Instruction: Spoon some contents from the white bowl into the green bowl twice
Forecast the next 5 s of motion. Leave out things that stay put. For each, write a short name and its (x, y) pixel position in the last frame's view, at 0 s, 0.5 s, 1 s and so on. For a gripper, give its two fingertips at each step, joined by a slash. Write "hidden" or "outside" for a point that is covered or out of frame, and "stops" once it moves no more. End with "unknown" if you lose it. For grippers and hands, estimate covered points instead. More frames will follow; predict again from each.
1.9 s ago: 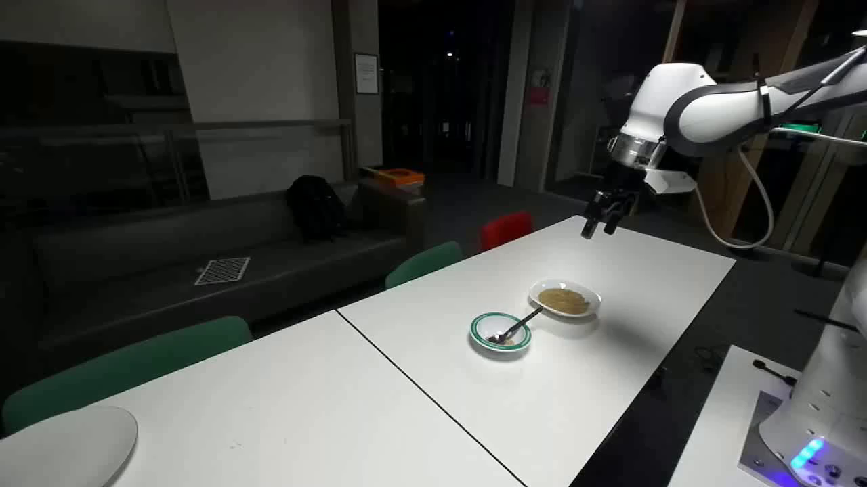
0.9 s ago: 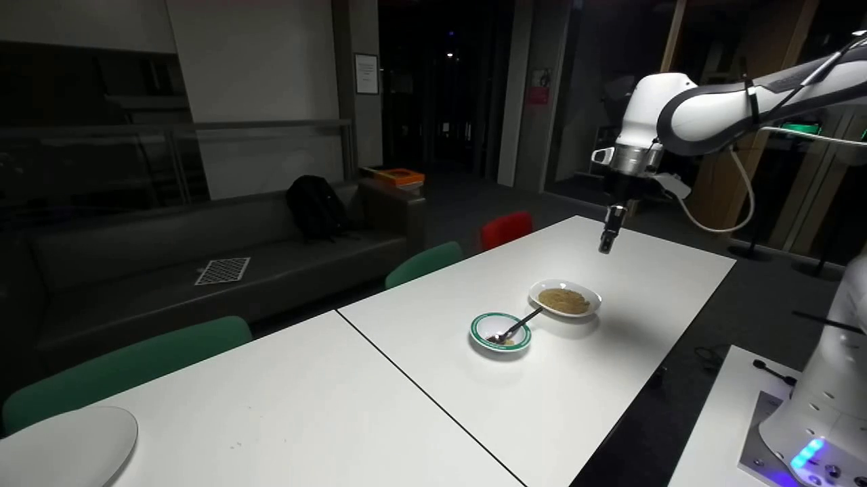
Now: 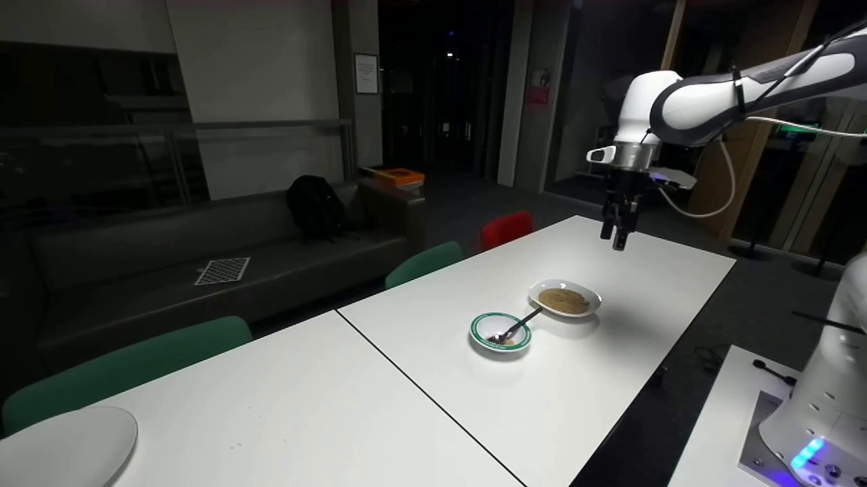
gripper: (604, 238)/(615, 249) (596, 261)/(622, 272) (577, 277)/(606, 288) (558, 271)/(582, 288) (556, 273)/(578, 292) (555, 286)/(578, 301) (552, 281)/(572, 299) (542, 290)/(562, 309) (533, 298)/(552, 318) (530, 300)/(548, 318) (528, 304)/(546, 320)

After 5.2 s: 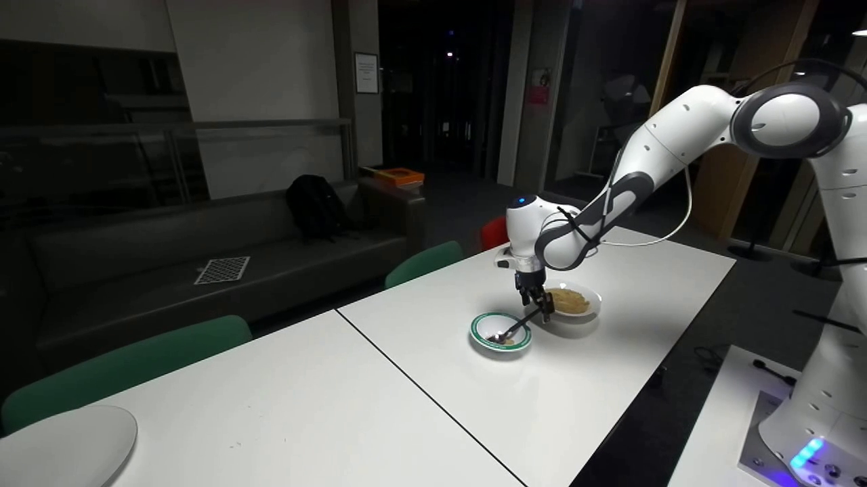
metal spoon: (515, 327) (515, 327) (514, 326) (510, 321) (507, 316) (506, 301) (514, 280) (537, 274) (560, 267) (573, 266) (584, 265)
gripper: (526, 305)/(544, 321) (528, 309)/(540, 320) (533, 316)/(536, 318) (533, 315)/(535, 317) (534, 309)/(536, 311) (531, 291)/(533, 293) (537, 264)/(539, 266) (559, 255)/(561, 257) (588, 262)/(590, 263) (613, 262)/(615, 263) (617, 263)/(619, 265)

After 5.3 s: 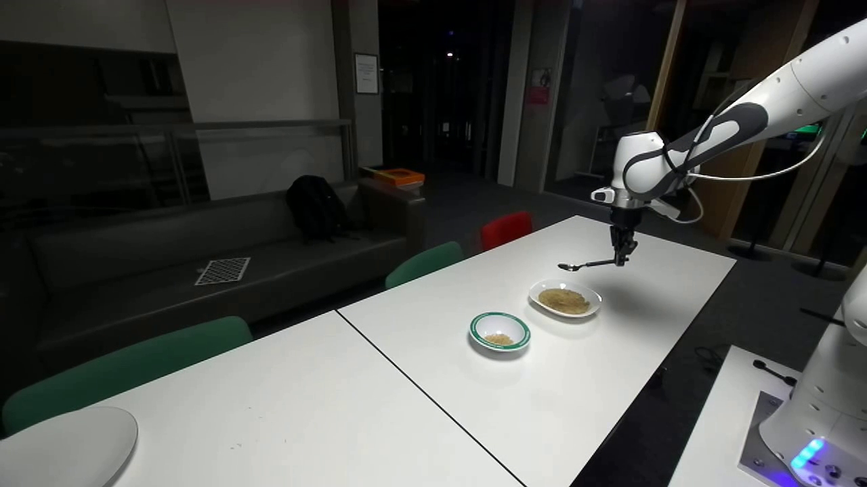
metal spoon: (589, 265) (589, 265) (589, 265) (589, 265) (591, 269) (601, 278) (613, 283) (617, 283) (610, 287) (605, 292) (604, 293)
gripper: (617, 263)/(619, 265) (617, 263)/(619, 265) (617, 263)/(619, 265) (617, 263)/(619, 265) (618, 267)/(620, 268) (629, 274)/(631, 276) (642, 276)/(644, 278) (647, 273)/(648, 275) (636, 277)/(637, 279) (629, 283)/(630, 285) (631, 283)/(632, 284)

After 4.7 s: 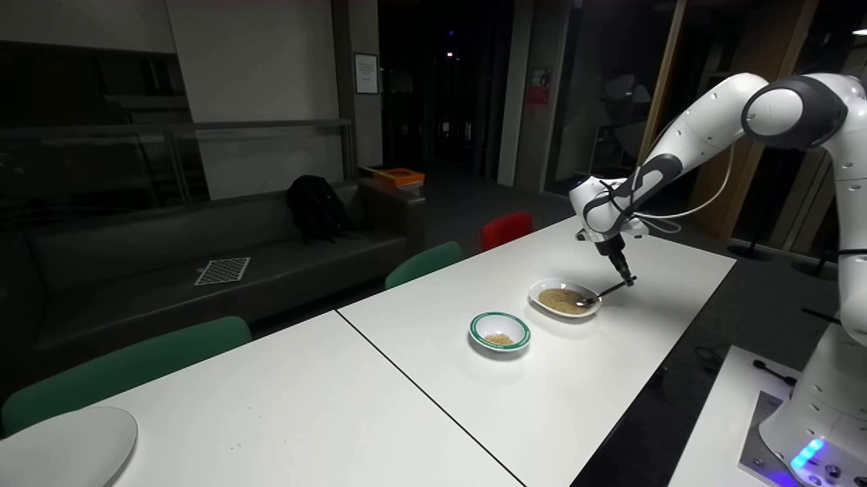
metal spoon: (604, 292) (603, 293) (602, 294) (601, 295) (598, 295) (592, 294) (583, 294) (577, 294) (576, 291) (576, 288) (575, 284)
gripper: (630, 283)/(630, 285) (632, 282)/(633, 284) (632, 283)/(633, 284) (627, 285)/(628, 286) (621, 286)/(621, 287) (613, 287)/(614, 289) (603, 289)/(604, 290) (599, 290)/(599, 291) (597, 290)/(598, 291) (602, 288)/(602, 290) (601, 282)/(602, 283)

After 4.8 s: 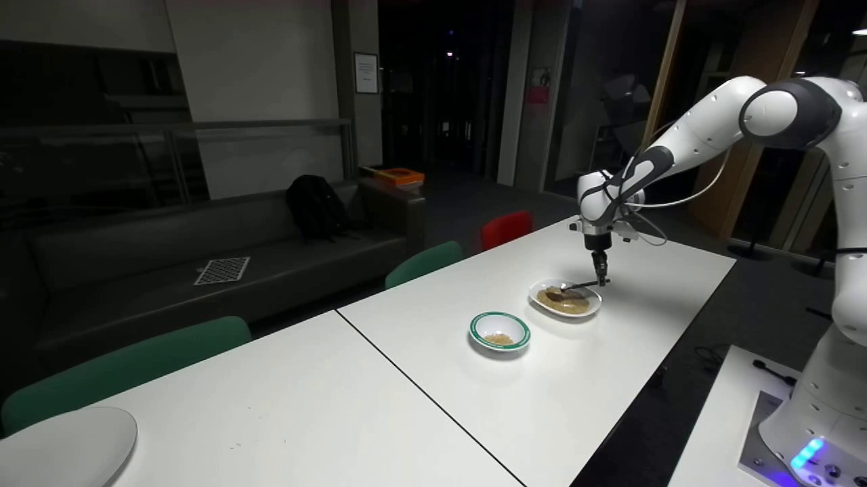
metal spoon: (576, 287) (574, 279) (573, 272) (573, 272) (568, 276) (560, 280) (554, 284) (546, 290) (541, 296) stops
gripper: (602, 285)/(602, 286) (600, 277)/(601, 278) (599, 272)/(600, 273) (600, 272)/(601, 273) (595, 275)/(596, 276) (587, 278)/(589, 279) (579, 281)/(581, 282) (571, 285)/(573, 287) stops

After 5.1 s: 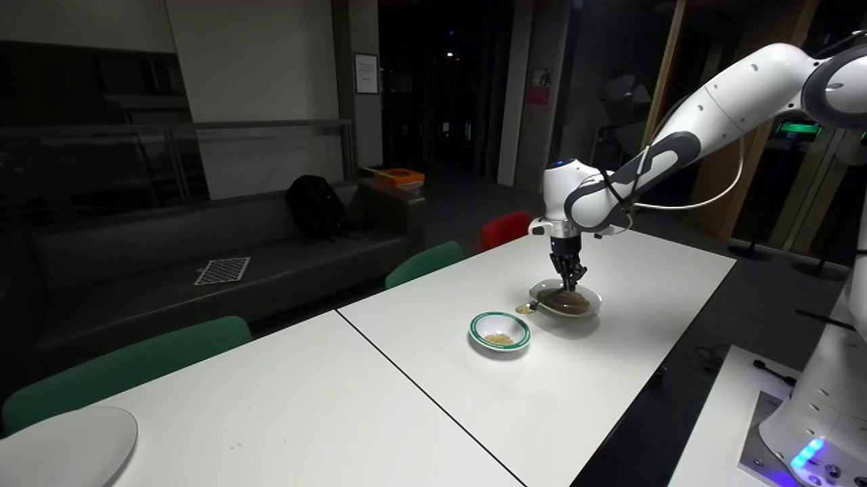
metal spoon: (543, 299) (540, 300) (539, 302) (538, 306) (537, 311) (535, 314) (530, 313) (522, 318) stops
gripper: (567, 289)/(570, 291) (567, 292)/(569, 294) (566, 294)/(568, 296) (563, 303)/(564, 305) (561, 303)/(563, 305) (561, 301)/(562, 303) (556, 299)/(557, 301) (548, 304)/(550, 307) stops

